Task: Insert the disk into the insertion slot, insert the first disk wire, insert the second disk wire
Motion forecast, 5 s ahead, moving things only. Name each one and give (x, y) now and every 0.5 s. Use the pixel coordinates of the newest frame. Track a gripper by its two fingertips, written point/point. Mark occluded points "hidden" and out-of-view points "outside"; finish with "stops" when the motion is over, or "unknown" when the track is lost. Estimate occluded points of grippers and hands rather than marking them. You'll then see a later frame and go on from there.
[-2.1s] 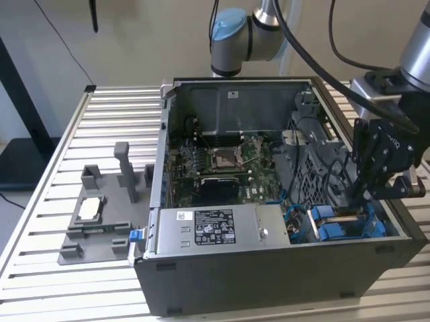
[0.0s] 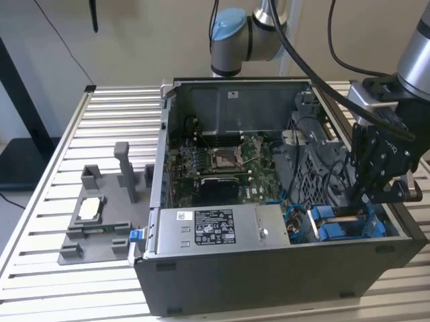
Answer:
black Robotiq gripper: (348, 203)/(351, 207) (348, 203)/(351, 207) (347, 203)/(351, 207) (347, 204)/(351, 208) (346, 197)/(355, 212) (347, 195)/(357, 210) (351, 188)/(361, 205) (355, 181)/(365, 199) (361, 170)/(371, 185) (363, 166)/(374, 181) (361, 162)/(373, 176)

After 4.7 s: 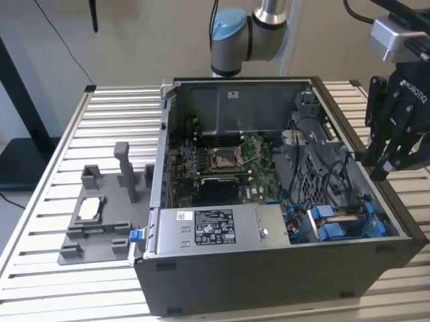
black Robotiq gripper: (363, 164)/(375, 179) (360, 160)/(372, 174) (358, 159)/(369, 169) (357, 158)/(367, 165) (357, 157)/(366, 162) stops

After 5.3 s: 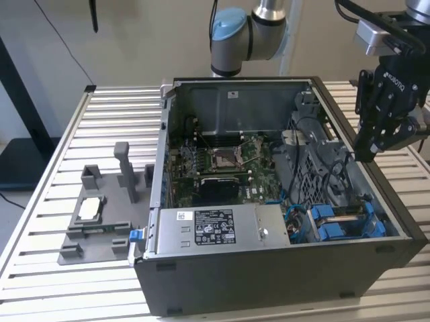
black disk cable with connector: (339, 174) (339, 174) (339, 174) (339, 173) (338, 173) (337, 172) (335, 172) (333, 171) (332, 170) stops
black Robotiq gripper: (357, 158)/(364, 162) (357, 158)/(361, 161) (357, 158)/(361, 161) (357, 158)/(361, 161) (356, 158)/(360, 160) (354, 157)/(358, 160) (352, 157)/(356, 159) (350, 156)/(354, 159) (348, 156)/(352, 158) (346, 156)/(350, 159) (344, 157)/(348, 160)

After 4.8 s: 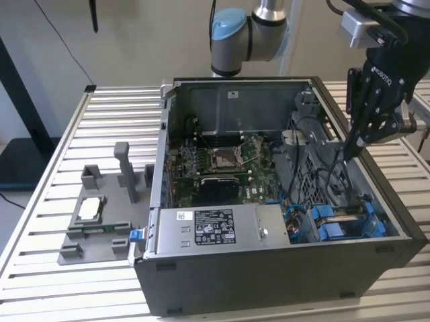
black disk cable with connector: (331, 170) (328, 170) (326, 170) (326, 171) (326, 171) (326, 171) (325, 172) (325, 174) (325, 177) (326, 181) (327, 184)
black Robotiq gripper: (345, 156)/(349, 159) (342, 159)/(347, 161) (340, 161)/(345, 163) (339, 162)/(344, 165) (339, 163)/(344, 166) (339, 164)/(344, 166) (339, 166)/(344, 169) (339, 170)/(343, 173) (339, 175)/(343, 177) (341, 182)/(345, 185) (342, 188)/(346, 191)

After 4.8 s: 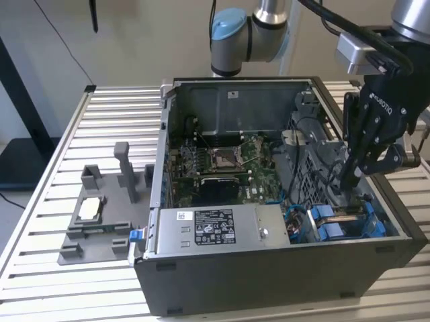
black Robotiq gripper: (342, 187)/(346, 191) (343, 189)/(347, 193) (343, 191)/(347, 194) (343, 193)/(348, 196) (344, 194)/(348, 198) (344, 196)/(348, 199) (343, 197)/(347, 200) stops

